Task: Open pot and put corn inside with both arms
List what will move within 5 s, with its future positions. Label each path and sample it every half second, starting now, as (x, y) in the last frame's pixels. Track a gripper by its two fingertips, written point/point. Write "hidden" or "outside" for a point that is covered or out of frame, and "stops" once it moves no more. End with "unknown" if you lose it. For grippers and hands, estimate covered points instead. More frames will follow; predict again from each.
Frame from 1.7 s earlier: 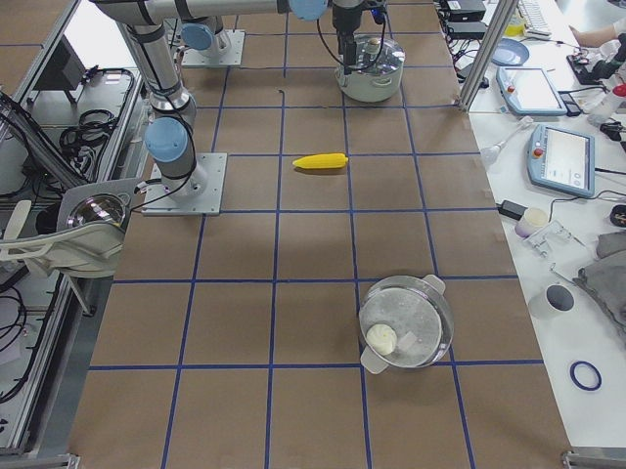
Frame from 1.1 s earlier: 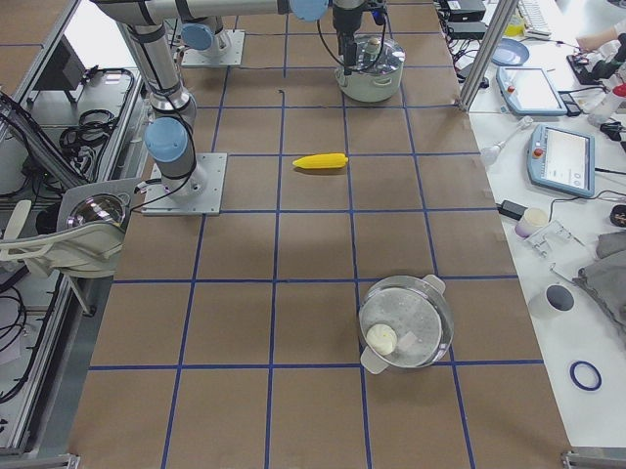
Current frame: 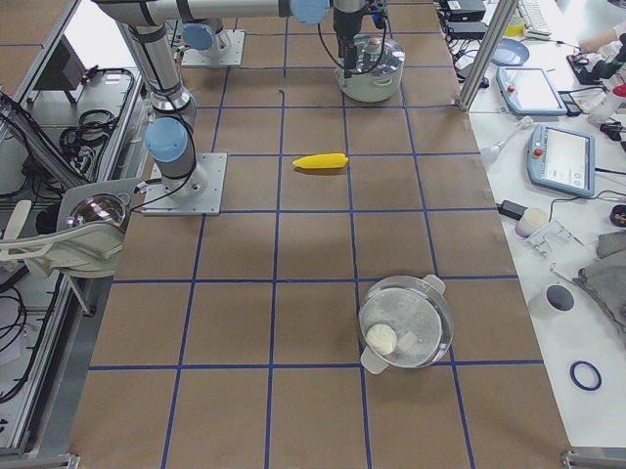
glass pot lid: (373, 52) (373, 52) (373, 52) (373, 52) (373, 52) (373, 42) (374, 30) (375, 17) (367, 15) (355, 18) (349, 26)
robot's left gripper: outside outside (364, 7)/(369, 18) (378, 20)/(383, 33) (377, 33)/(381, 46) (375, 40)/(378, 51) (377, 37)/(379, 44) (382, 10)/(384, 16) outside/(370, 3) (358, 10)/(357, 15) (346, 23)/(345, 30)
robot's right gripper: (342, 59)/(348, 77) (343, 62)/(348, 81) (344, 68)/(348, 87) (345, 78)/(347, 98) (348, 100)/(351, 118) (345, 114)/(348, 133) (337, 132)/(340, 152) (336, 139)/(339, 158) (334, 149)/(337, 167) (328, 153)/(332, 171) (329, 158)/(332, 169)

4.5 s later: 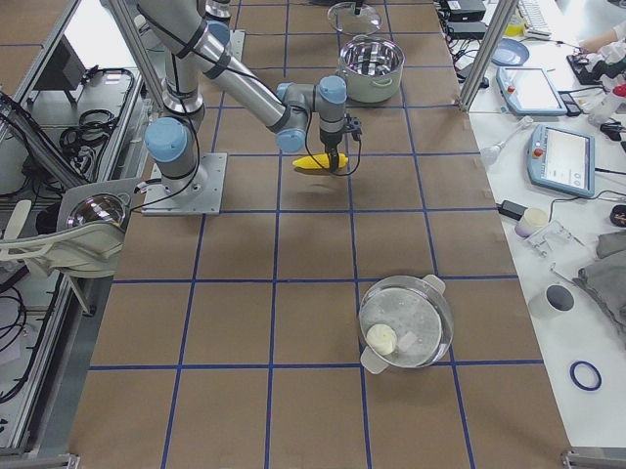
yellow corn cob: (322, 161) (326, 156) (330, 151) (345, 129) (356, 104) (363, 81) (370, 58) (371, 48) (369, 56) (371, 68) (371, 68)
glass pot lid: (354, 19) (348, 26) (343, 33) (341, 37) stops
robot's left gripper: (357, 11)/(356, 16) (345, 24)/(345, 30) (346, 17)/(345, 28) outside outside outside outside stops
robot's right gripper: (328, 153)/(332, 171) (329, 158)/(332, 169) (338, 154)/(339, 161) (356, 131)/(357, 138) (368, 96)/(368, 103) (375, 65)/(375, 71) (382, 52)/(382, 58) (378, 52)/(378, 58) (375, 51)/(375, 59) (376, 42)/(375, 58) (380, 46)/(382, 62)

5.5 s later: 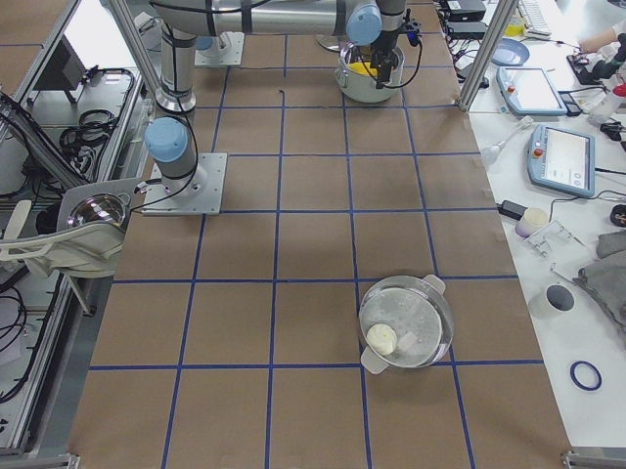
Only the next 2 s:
robot's right gripper: (374, 69)/(380, 87) (347, 66)/(353, 85) (338, 61)/(342, 80) stops

